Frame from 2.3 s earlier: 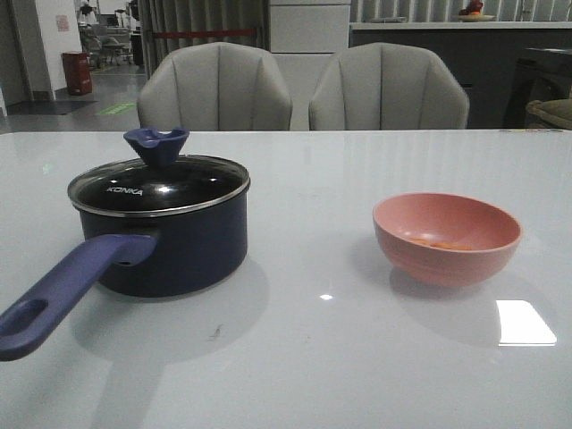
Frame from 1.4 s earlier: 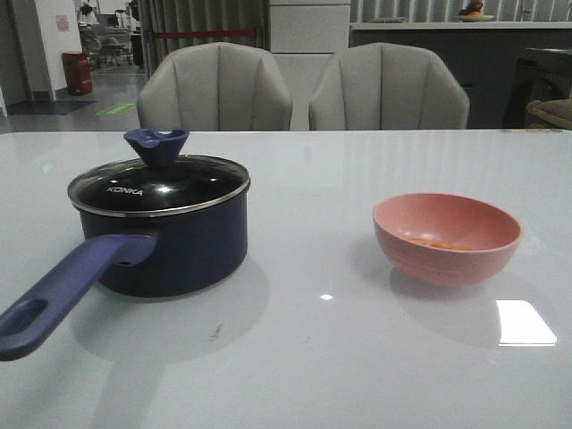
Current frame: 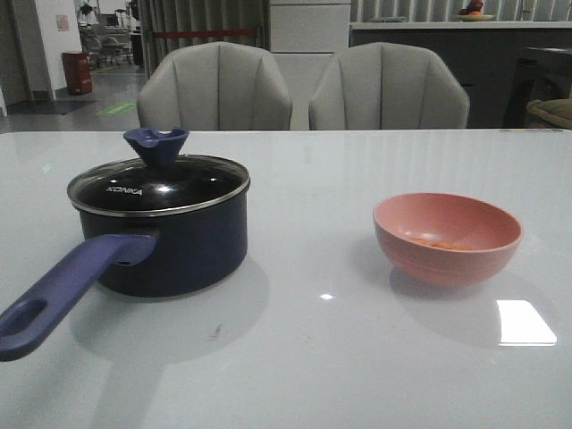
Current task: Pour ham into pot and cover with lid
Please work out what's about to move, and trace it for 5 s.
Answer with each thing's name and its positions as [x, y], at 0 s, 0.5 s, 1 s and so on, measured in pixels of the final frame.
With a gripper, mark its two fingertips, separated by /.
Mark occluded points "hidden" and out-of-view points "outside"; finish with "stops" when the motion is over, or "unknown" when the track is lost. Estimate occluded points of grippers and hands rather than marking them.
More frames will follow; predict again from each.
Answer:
glass lid with blue knob: [158, 179] [158, 179] [158, 179] [158, 179] [158, 179] [158, 179] [158, 179] [158, 179] [151, 165] [140, 143] [128, 120]
left gripper: outside outside outside outside [108, 99]/[198, 103] [113, 122]/[202, 125] [118, 141]/[208, 143] [121, 146]/[211, 148] [114, 137]/[203, 138] [102, 118]/[187, 117] [89, 98]/[171, 96]

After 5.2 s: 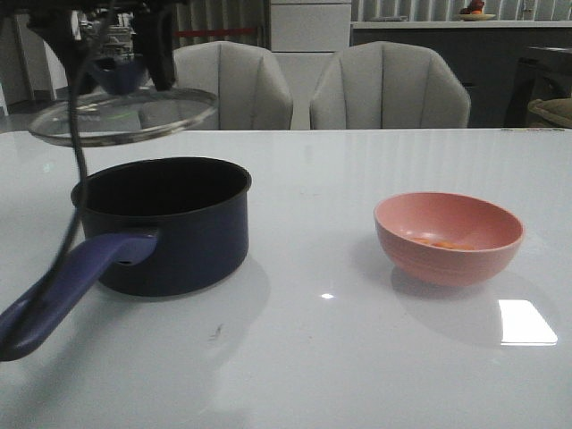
glass lid with blue knob: [123, 110] [23, 175] [8, 243] [10, 266] stops

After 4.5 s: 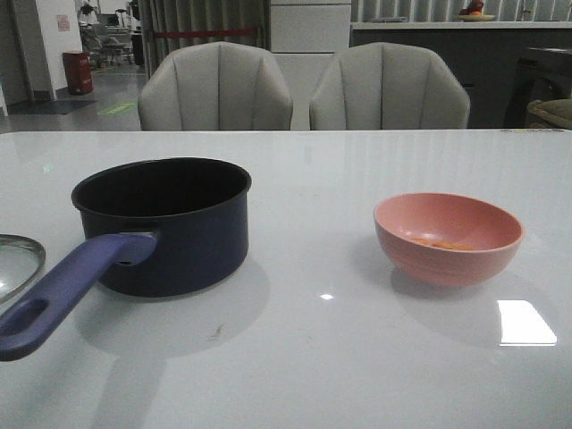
pink bowl: [448, 239] [448, 239] [448, 239] [446, 236] [435, 220] [296, 94] [180, 44] [145, 72] [131, 104] [175, 62] [233, 62]
orange ham slices: [442, 248] [442, 248] [442, 248] [441, 246] [435, 231] [291, 112] [174, 82] [159, 117] hidden hidden hidden
right gripper: outside outside outside [472, 226]/[534, 222] [475, 219]/[504, 217] [340, 95]/[361, 94] [222, 46]/[242, 49] [172, 104]/[192, 112] [166, 144]/[182, 150] [221, 74]/[241, 79] [281, 51]/[308, 54]

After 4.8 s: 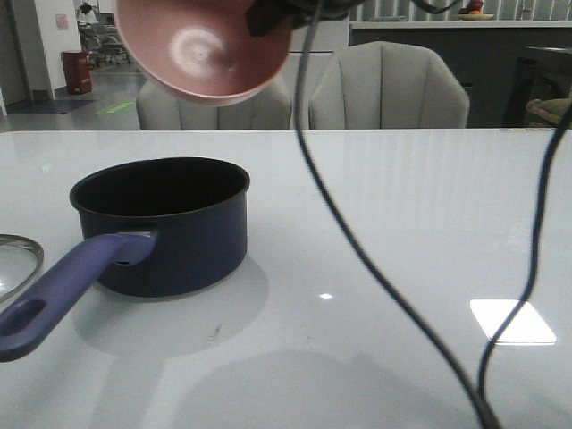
pink bowl: [203, 36] [283, 104] [363, 173] [443, 242] stops
right gripper: [255, 30]/[278, 34] [324, 85]/[356, 87] [394, 139]/[435, 141] [463, 194]/[513, 194] outside outside outside outside outside outside outside

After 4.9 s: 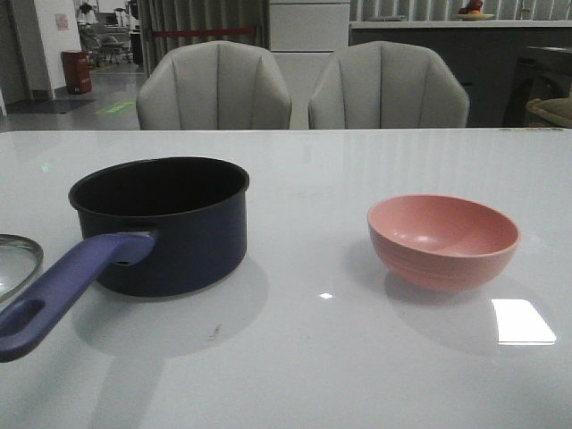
glass lid with blue knob: [11, 267] [11, 267] [11, 267] [11, 267] [11, 235] [64, 153] [117, 123] [151, 156] [158, 157] [160, 157] [157, 162]
left gripper: outside outside outside outside outside outside [78, 99]/[145, 104] [114, 132]/[179, 140] [120, 135]/[186, 141] [122, 135]/[188, 142] [121, 138]/[186, 146]

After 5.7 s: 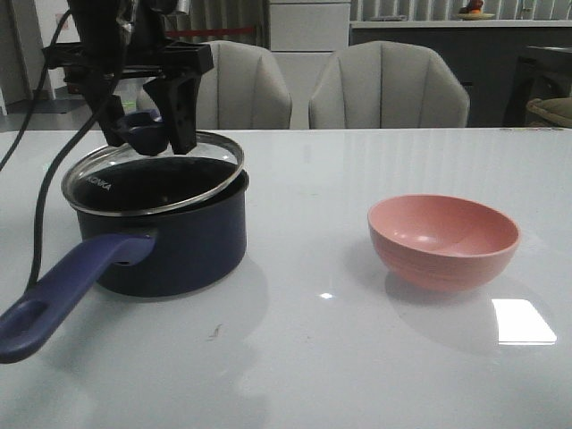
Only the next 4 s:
left gripper: [117, 144]/[183, 152] [87, 101]/[162, 109] [57, 59]/[141, 66] outside outside outside outside outside outside

